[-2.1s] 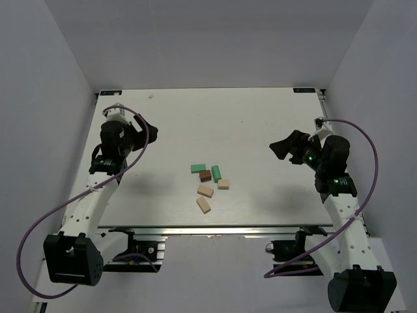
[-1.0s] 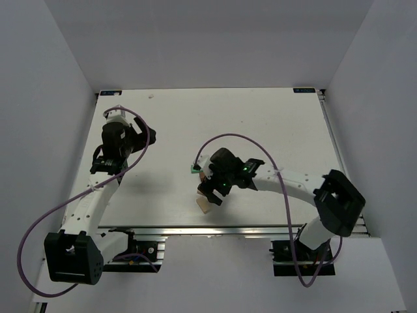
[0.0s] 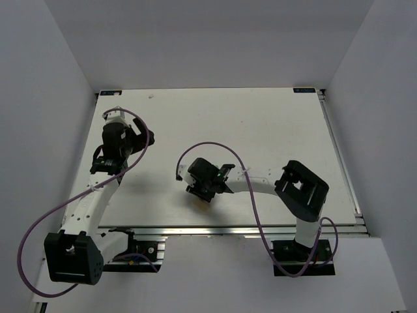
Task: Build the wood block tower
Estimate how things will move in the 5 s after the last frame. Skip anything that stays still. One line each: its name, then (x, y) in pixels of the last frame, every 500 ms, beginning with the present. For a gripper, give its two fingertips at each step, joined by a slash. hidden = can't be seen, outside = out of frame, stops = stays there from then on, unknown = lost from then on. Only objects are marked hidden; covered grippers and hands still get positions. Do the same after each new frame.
long tan wood block: hidden (222, 149) hidden (272, 166) stops
long tan wood block: (202, 205) (201, 206) (201, 206) (201, 206) (201, 206) (201, 206) hidden (250, 157) (257, 166) stops
robot's right gripper: (202, 197)/(205, 191) (211, 161)/(217, 157) (269, 167)/(276, 167) (266, 168)/(279, 168) (233, 167)/(251, 159) (196, 212)/(206, 195) (199, 206)/(203, 201) (231, 157)/(238, 156) (254, 167)/(261, 167) stops

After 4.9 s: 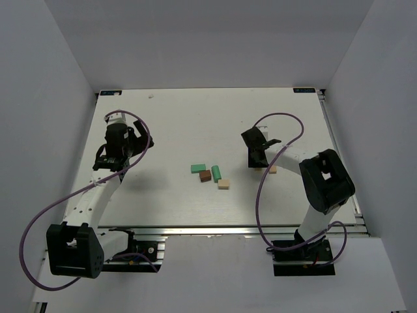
robot's right gripper: (255, 165)/(262, 165) (255, 166)/(264, 166) (257, 169)/(265, 168) (256, 170)/(266, 170) (249, 167)/(265, 165) (213, 175)/(226, 160) (206, 186)/(207, 167) (208, 188)/(208, 170) (206, 187)/(206, 170) (203, 180)/(203, 172) (203, 178)/(203, 172)

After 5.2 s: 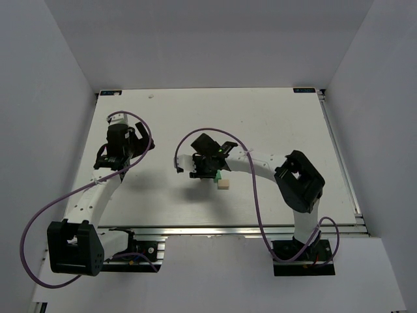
brown wood block: (205, 175) (238, 147) (251, 153) (262, 161) (266, 165) stops
robot's left gripper: (133, 148)/(151, 140) (132, 148)/(151, 140) (129, 148)/(148, 140) (125, 148)/(144, 139) stops
robot's right gripper: (204, 176)/(203, 170) (229, 148)/(228, 140) (257, 156)/(256, 149) (266, 167)/(265, 160) (266, 168)/(265, 162) (266, 164)/(265, 158) (266, 165)/(265, 158) (266, 165)/(266, 159) (266, 165)/(266, 159) (267, 168)/(266, 158) (267, 174)/(265, 158)

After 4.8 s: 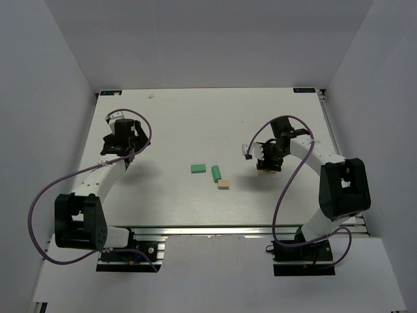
robot's left gripper: (124, 150)/(143, 140) (123, 149)/(142, 139) (120, 152)/(139, 141) (118, 155)/(137, 144) (119, 157)/(137, 146) (119, 157)/(137, 146) (119, 157)/(137, 146) (119, 157)/(137, 146) (119, 157)/(137, 146) (142, 150)/(160, 143) (152, 149)/(168, 143)
robot's right gripper: (267, 170)/(265, 157) (267, 171)/(265, 152) (230, 159)/(226, 140) (208, 152)/(222, 140) (205, 163)/(219, 158) (208, 168)/(219, 164) (209, 170)/(220, 166) (211, 171)/(219, 169) (211, 171)/(217, 169) (210, 175)/(214, 172) (207, 175)/(211, 171)

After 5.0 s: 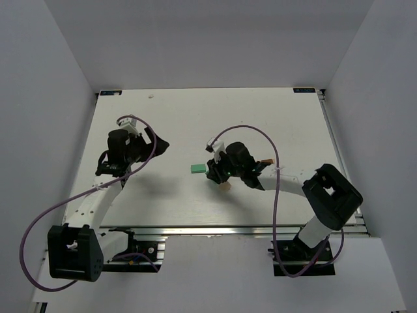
green cylinder block: (213, 174) hidden hidden hidden (215, 175) (214, 173) (216, 173) (217, 173) (219, 173) (213, 159) (249, 151)
robot's left gripper: (152, 150)/(168, 144) (150, 151)/(166, 145) (148, 152)/(164, 146) (149, 152)/(165, 146) (182, 156)/(195, 155) (200, 167)/(215, 169) (206, 170)/(216, 172) (213, 172)/(218, 173) (214, 166)/(220, 167) (207, 155)/(214, 156) (247, 145)/(253, 147)
robot's right gripper: (207, 176)/(211, 171) (208, 178)/(212, 173) (208, 177)/(212, 173) (210, 179)/(214, 175) (209, 177)/(212, 171) (208, 175)/(211, 168) (210, 174)/(213, 168) (211, 175)/(214, 169) (209, 177)/(219, 159) (232, 169)/(250, 157) (283, 164)/(303, 173)

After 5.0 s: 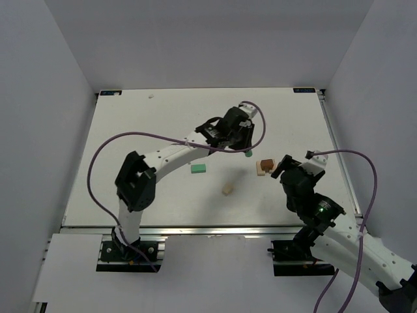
green cylinder block: (248, 151) (267, 152) (268, 154) (268, 158) stops
robot's left gripper: (244, 145)/(251, 147) (266, 146)/(273, 150) (267, 148)/(273, 153) (267, 153)/(273, 157) stops
robot's right gripper: (280, 163)/(301, 172) (305, 170)/(323, 184) (305, 172)/(323, 186) (306, 171)/(323, 185) stops

